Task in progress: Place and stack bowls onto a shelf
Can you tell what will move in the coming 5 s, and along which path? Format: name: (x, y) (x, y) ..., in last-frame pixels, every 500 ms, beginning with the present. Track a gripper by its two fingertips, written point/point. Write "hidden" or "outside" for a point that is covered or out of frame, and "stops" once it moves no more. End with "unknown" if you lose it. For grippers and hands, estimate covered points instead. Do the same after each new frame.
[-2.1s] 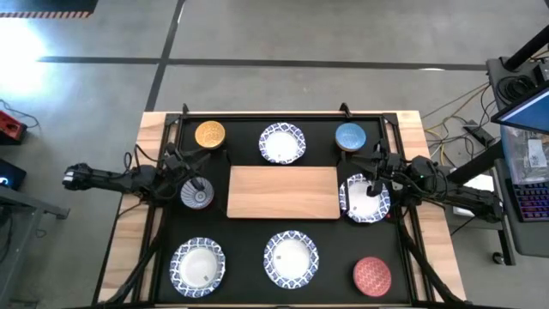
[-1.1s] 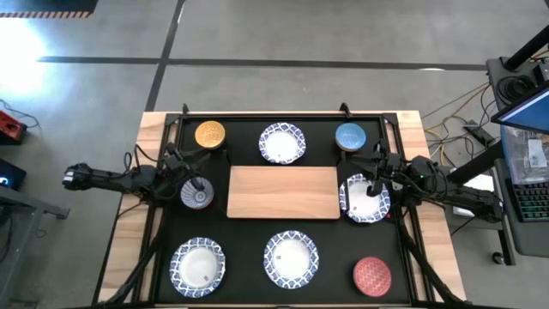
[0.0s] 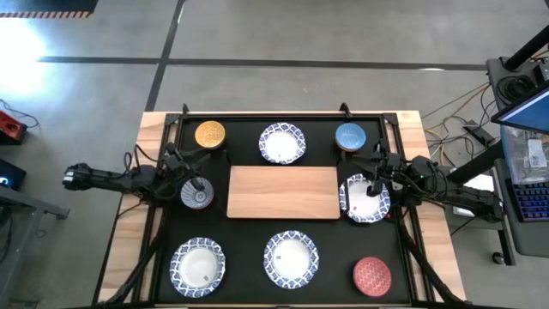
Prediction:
right gripper: (347, 157)/(347, 160) (347, 157)/(347, 160) (347, 157)/(347, 160) (347, 157)/(347, 160) (347, 157)/(347, 160) (352, 154)/(351, 156) (359, 148)/(357, 150) (366, 133)/(365, 136) (374, 121)/(371, 126) (371, 123)/(367, 131) (357, 125)/(353, 134)

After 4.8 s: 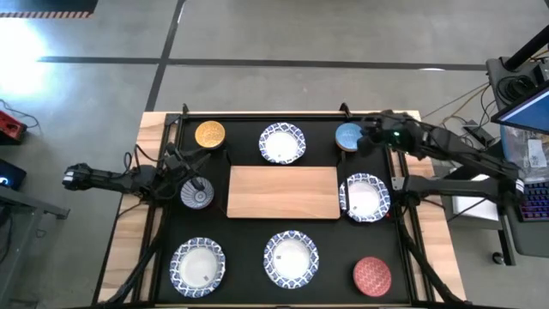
light blue bowl: (350, 137) (350, 137) (350, 137) (350, 137) (350, 137) (350, 137) (350, 137) (350, 137) (348, 135) (341, 133) (321, 135)
right gripper: (363, 124)/(359, 132) (349, 127)/(342, 137) (352, 125)/(344, 135) (354, 124)/(344, 134) (354, 130)/(341, 139) (354, 135)/(339, 143) (352, 136)/(337, 144) (350, 136)/(335, 144) (345, 137)/(335, 143) (336, 137)/(331, 142) (317, 142)/(314, 147)

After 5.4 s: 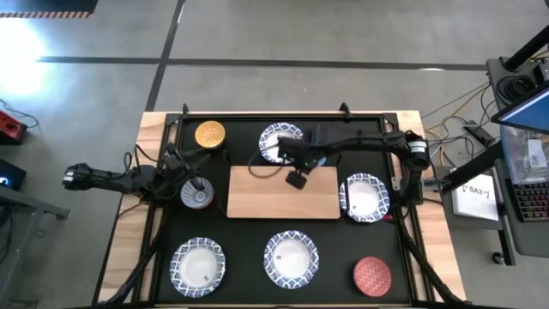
light blue bowl: (312, 154) (314, 174) (315, 190) stops
left gripper: (210, 153)/(211, 155) (210, 153)/(211, 155) (210, 153)/(211, 155) (210, 153)/(211, 155) (210, 153)/(211, 155) (210, 152)/(211, 155) (209, 152)/(210, 154) (203, 146)/(208, 153) (200, 144)/(203, 151) stops
right gripper: (311, 162)/(309, 167) (315, 183)/(315, 188) (320, 199)/(320, 204) (321, 200)/(321, 205) (321, 199)/(321, 204) (319, 198)/(321, 205) (318, 197)/(321, 206) (317, 194)/(322, 207) (317, 189)/(321, 203) (319, 174)/(322, 189) (322, 166)/(324, 182)

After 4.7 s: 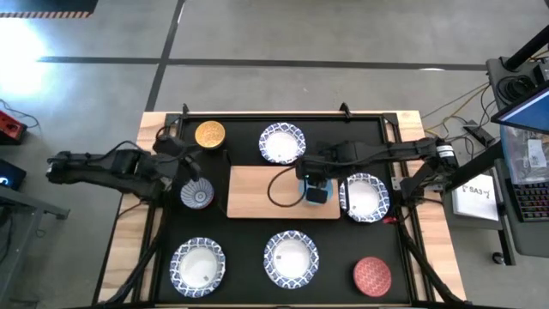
yellow bowl with blue exterior: (210, 135) (210, 135) (210, 135) (210, 135) (209, 135) (209, 136) (227, 127) (244, 118) (259, 152) (274, 186) (286, 207)
left gripper: (199, 144)/(202, 153) (205, 140)/(209, 148) (210, 135)/(217, 144) (214, 132)/(222, 141) (211, 135)/(217, 143) (211, 134)/(214, 138) (226, 124)/(228, 128) (240, 114)/(243, 118) (251, 149)/(251, 155) (261, 185)/(260, 193) (272, 208)/(268, 217)
right gripper: (321, 167)/(323, 182) (323, 166)/(324, 181) (325, 165)/(326, 181) (326, 165)/(328, 180) (326, 165)/(328, 180) (325, 165)/(327, 180) (323, 165)/(325, 181) (320, 166)/(323, 181) (314, 176)/(319, 188) (309, 186)/(314, 195) (304, 194)/(310, 201)

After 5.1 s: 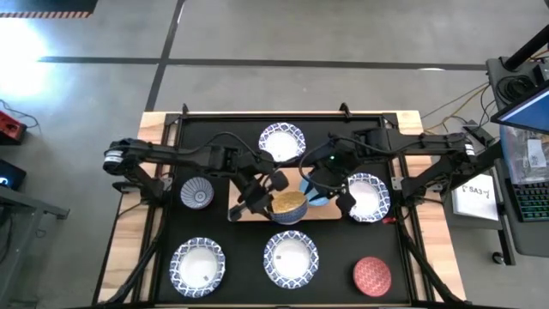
yellow bowl with blue exterior: (287, 208) (290, 209) (292, 212) (293, 214) (294, 215) (296, 214) (299, 212) (301, 212) stops
left gripper: (274, 209)/(270, 217) (275, 212)/(271, 219) (277, 215)/(272, 221) (279, 217)/(274, 222) (281, 218)/(276, 222) (284, 218)/(278, 221) (287, 213)/(281, 218) (289, 204)/(282, 211) (288, 192)/(282, 199) (286, 180)/(282, 187) (284, 173)/(281, 181)
right gripper: (303, 195)/(310, 202) (305, 200)/(310, 207) (306, 205)/(312, 211) (306, 212)/(312, 218) (307, 215)/(313, 221) (310, 214)/(315, 220) (314, 213)/(318, 220) (317, 214)/(321, 222) stops

